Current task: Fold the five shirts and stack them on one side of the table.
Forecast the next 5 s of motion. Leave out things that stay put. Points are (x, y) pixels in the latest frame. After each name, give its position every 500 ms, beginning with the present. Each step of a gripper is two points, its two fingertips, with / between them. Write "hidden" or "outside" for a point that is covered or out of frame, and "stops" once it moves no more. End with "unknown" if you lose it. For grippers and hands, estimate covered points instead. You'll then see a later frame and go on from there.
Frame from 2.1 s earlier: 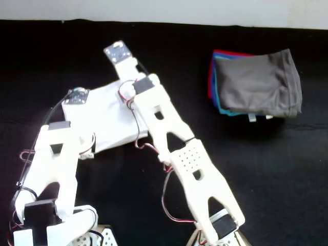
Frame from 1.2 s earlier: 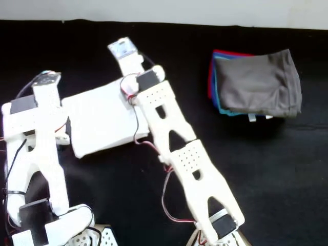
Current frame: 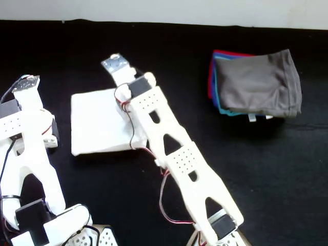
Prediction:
folded white shirt: (108, 120) (133, 106) (201, 86) (222, 94) (225, 89) (229, 73) (244, 77) (253, 79) (255, 82) stops
right gripper: (136, 101)/(132, 104) (157, 79)/(153, 82) (212, 45)/(207, 47) (244, 69)/(239, 70) (246, 58)/(241, 60) (245, 37)/(240, 38) (268, 52)/(262, 53) (280, 61)/(273, 61) (274, 57)/(264, 57) (280, 64)/(271, 63) (288, 60)/(280, 59)

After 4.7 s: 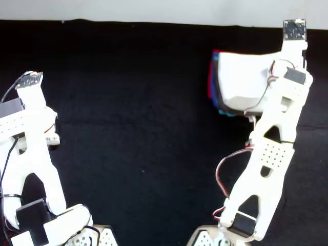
left gripper: (56, 116)/(51, 118) (53, 118)/(49, 120) (54, 125)/(49, 127) (55, 132)/(50, 134) (63, 140)/(59, 142) (74, 148)/(69, 149) (85, 157)/(80, 157) (87, 165)/(82, 165) (86, 168)/(81, 168) (84, 170)/(79, 171) (84, 170)/(79, 171)
right gripper: (286, 70)/(278, 69) (290, 53)/(281, 52) (262, 68)/(254, 69) (235, 82)/(227, 85) (231, 103)/(224, 106) (232, 126)/(226, 128) (234, 149)/(229, 150) (237, 167)/(232, 166) (236, 172)/(231, 171) (236, 174)/(231, 173) (236, 174)/(231, 173)

